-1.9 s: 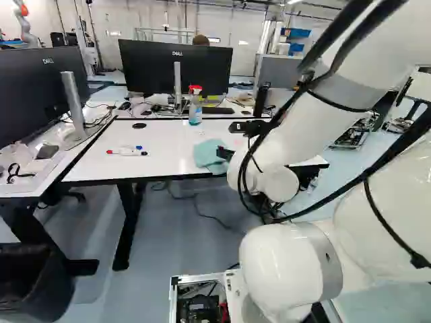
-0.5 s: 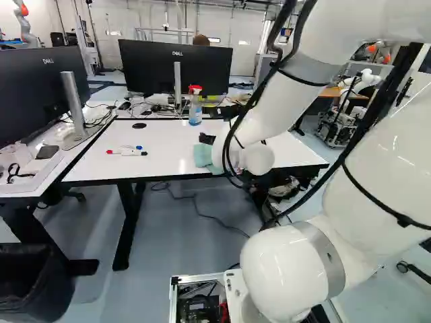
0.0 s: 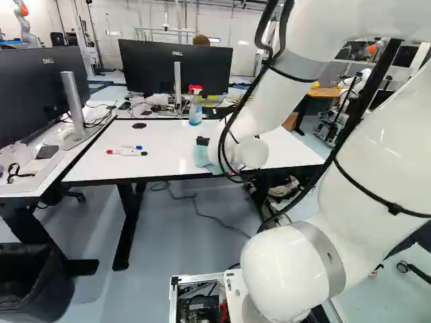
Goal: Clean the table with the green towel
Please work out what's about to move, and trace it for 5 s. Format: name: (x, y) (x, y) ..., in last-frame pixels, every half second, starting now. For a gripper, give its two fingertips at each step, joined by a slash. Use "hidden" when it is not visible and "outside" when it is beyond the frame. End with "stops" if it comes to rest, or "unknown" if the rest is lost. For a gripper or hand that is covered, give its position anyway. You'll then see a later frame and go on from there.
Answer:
green towel: (214, 156) (214, 156) (214, 156) (214, 156) (215, 156) (214, 155) (214, 155) (215, 155) (217, 153) (221, 150) (229, 143)
robot's right gripper: (201, 139)/(228, 137) (202, 148)/(229, 146) (203, 152)/(230, 150) (211, 152)/(220, 151) (215, 151)/(216, 151) (207, 152)/(225, 151) (203, 154)/(230, 152) (209, 154)/(223, 153) (214, 153)/(217, 153) (220, 145)/(223, 145) (229, 137)/(232, 137)

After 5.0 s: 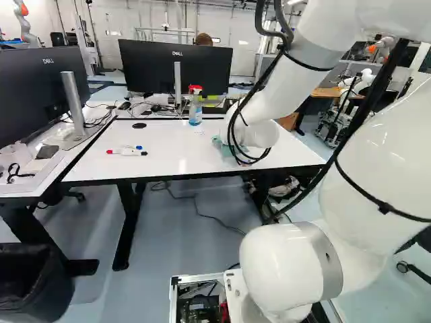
green towel: (229, 143) (239, 140) (246, 138) (246, 137) (246, 140) (246, 142) (246, 144) (246, 144) (246, 145) (241, 142) (236, 139)
robot's right gripper: (229, 137)/(232, 137) (238, 135)/(241, 135) (245, 132)/(248, 132) (245, 130)/(248, 131) (245, 132)/(248, 133) (245, 137)/(248, 137) (245, 141)/(248, 141) (245, 143)/(248, 143) (245, 145)/(247, 146) (241, 142)/(243, 142) (234, 138)/(236, 139)

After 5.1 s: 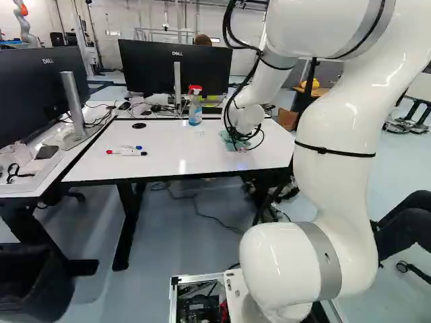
green towel: (235, 139) (230, 141) (233, 145) (238, 143) (243, 141) (248, 139) (243, 138) (238, 136) (236, 140) (235, 143) (240, 144)
robot's right gripper: (232, 138)/(235, 139) (227, 141)/(230, 141) (232, 146)/(234, 146) (241, 146)/(243, 146) (249, 144)/(252, 145) (248, 140)/(250, 140) (243, 136)/(245, 136) (235, 136)/(237, 136) (232, 139)/(234, 140) (234, 144)/(236, 144) (241, 144)/(243, 145)

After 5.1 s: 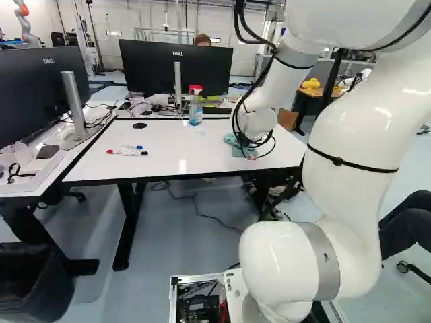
green towel: (240, 144) (237, 142) (228, 137) (220, 139) (213, 141) (211, 141) (208, 137) (203, 129) (196, 124) (193, 122) (193, 125)
robot's right gripper: (241, 144)/(243, 145) (237, 140)/(239, 140) (228, 136)/(231, 136) (219, 138)/(222, 138) (212, 140)/(215, 140) (211, 140)/(213, 140) (209, 135)/(212, 135) (203, 127)/(206, 127) (196, 124)/(199, 124) (192, 121)/(194, 121) (192, 121)/(194, 121)

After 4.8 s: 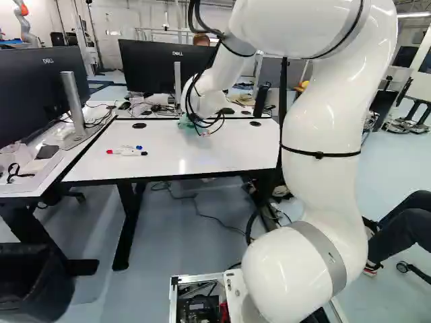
green towel: (193, 122) (193, 129) (192, 133) (191, 134) (192, 135) (196, 136) (201, 134) (204, 131) (200, 130) (193, 133) (190, 136)
robot's right gripper: (192, 121)/(194, 121) (192, 124)/(194, 124) (192, 130)/(194, 130) (192, 131)/(194, 131) (192, 134)/(194, 134) (198, 136)/(200, 136) (206, 134)/(209, 134) (206, 131)/(208, 131) (199, 130)/(201, 130) (191, 132)/(193, 132) (187, 136)/(190, 136)

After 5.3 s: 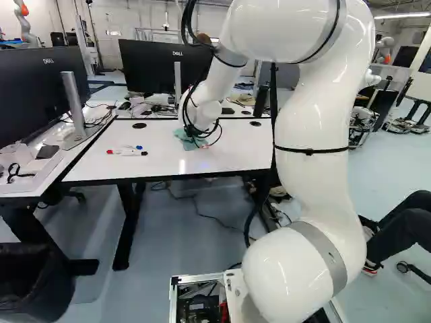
green towel: (191, 138) (195, 136) (200, 134) (199, 131) (193, 131) (190, 134) (192, 138) (194, 139) (192, 137) (188, 136) (181, 138)
robot's right gripper: (190, 138)/(192, 138) (199, 137)/(201, 137) (202, 133)/(204, 133) (200, 130)/(202, 130) (192, 130)/(194, 130) (189, 134)/(191, 134) (191, 138)/(194, 138) (198, 140)/(200, 140) (195, 137)/(198, 137) (186, 133)/(188, 133) (181, 138)/(184, 137)

